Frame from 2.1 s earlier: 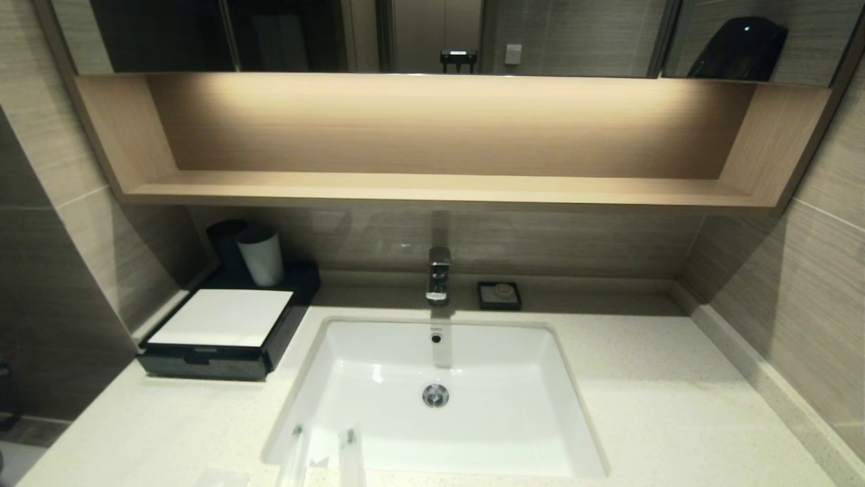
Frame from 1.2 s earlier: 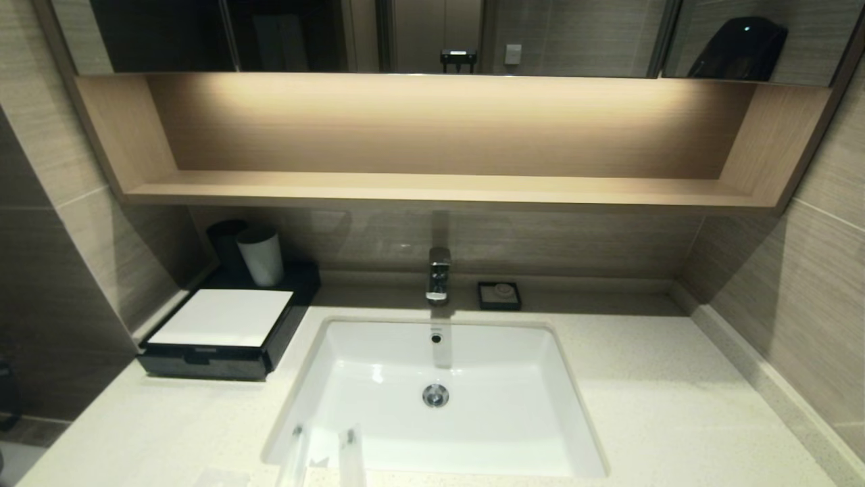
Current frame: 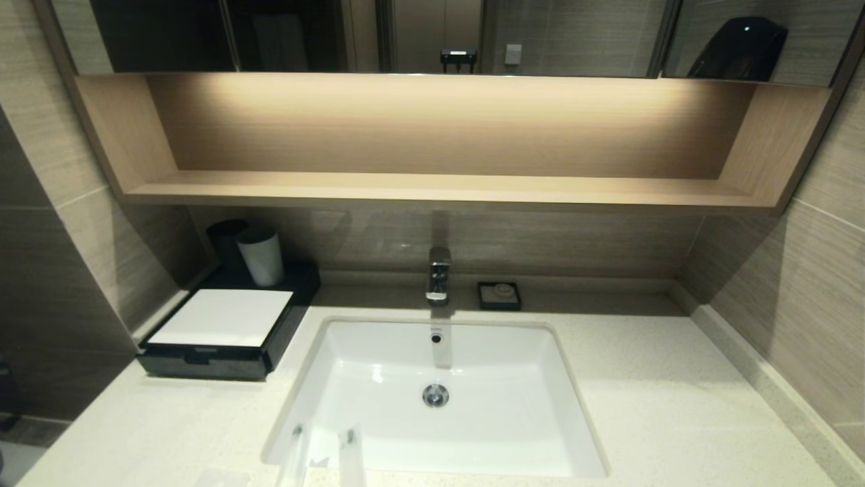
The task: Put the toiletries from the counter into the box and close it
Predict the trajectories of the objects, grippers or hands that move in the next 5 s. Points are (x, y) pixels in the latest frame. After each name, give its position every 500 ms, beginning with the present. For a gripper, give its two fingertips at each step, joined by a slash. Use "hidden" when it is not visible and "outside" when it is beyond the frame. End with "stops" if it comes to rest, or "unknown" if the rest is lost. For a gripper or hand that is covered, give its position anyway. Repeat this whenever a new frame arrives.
robot's left gripper: outside outside outside outside outside (93, 354)/(96, 354) (133, 358)/(135, 357) (161, 357)/(163, 357) (180, 367)/(182, 367) (188, 366)/(190, 365) (193, 366)/(195, 366)

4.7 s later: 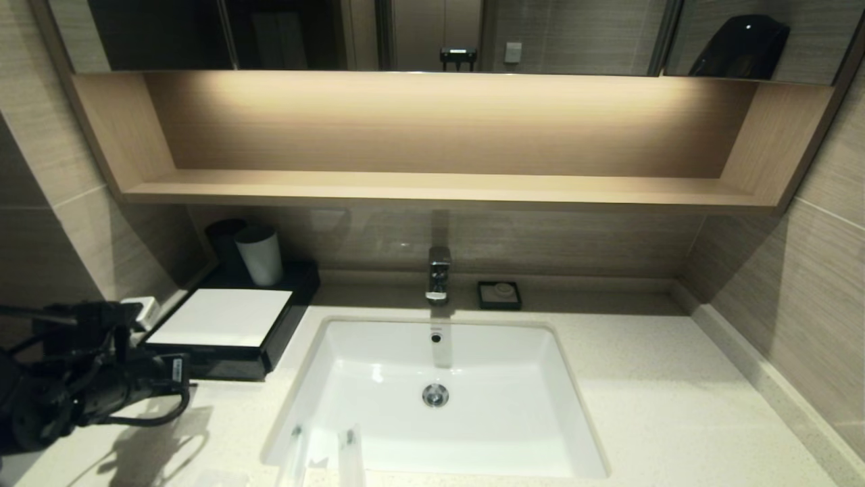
robot's left gripper: (190, 366)/(191, 366) (196, 368)/(198, 368) (197, 366)/(199, 366) (199, 362)/(200, 361) (201, 362)/(203, 361) (201, 359)/(203, 359) (202, 358)/(204, 358) (204, 358)/(206, 358) stops

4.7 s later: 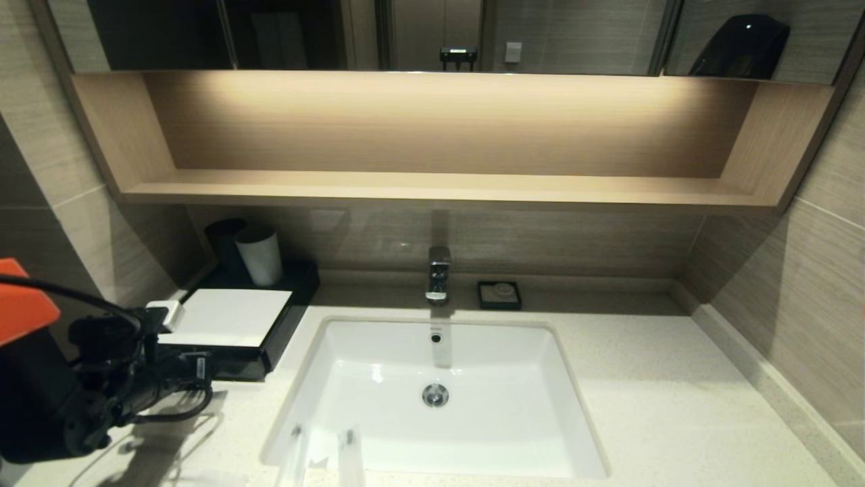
black box drawer: (220, 333) (218, 337) (215, 341) (212, 346) (208, 352) (204, 358) (201, 364) (198, 370) (193, 376) (190, 382) (185, 389)
robot's left gripper: (210, 359)/(211, 359) (210, 362)/(211, 362) (209, 369)/(211, 369) (208, 371)/(209, 371) (206, 378)/(207, 378) (203, 381)/(205, 381) (199, 388)/(200, 388) (195, 396)/(197, 396) (191, 403)/(193, 403) (189, 410)/(191, 410) (185, 421)/(187, 421)

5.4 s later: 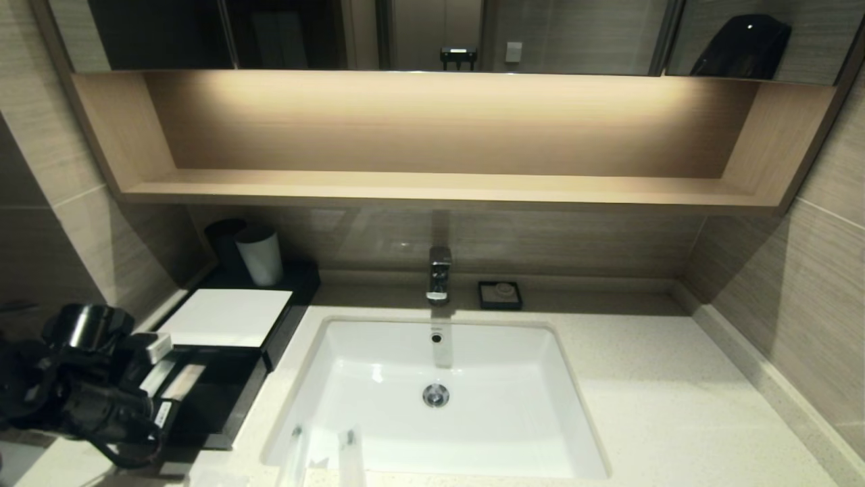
robot's left gripper: (182, 427)/(183, 427) (177, 435)/(178, 435) (170, 416)/(172, 416) (159, 396)/(161, 396) (149, 387)/(151, 387) (154, 408)/(156, 408) (150, 456)/(152, 456) (125, 453)/(127, 453) outside outside outside

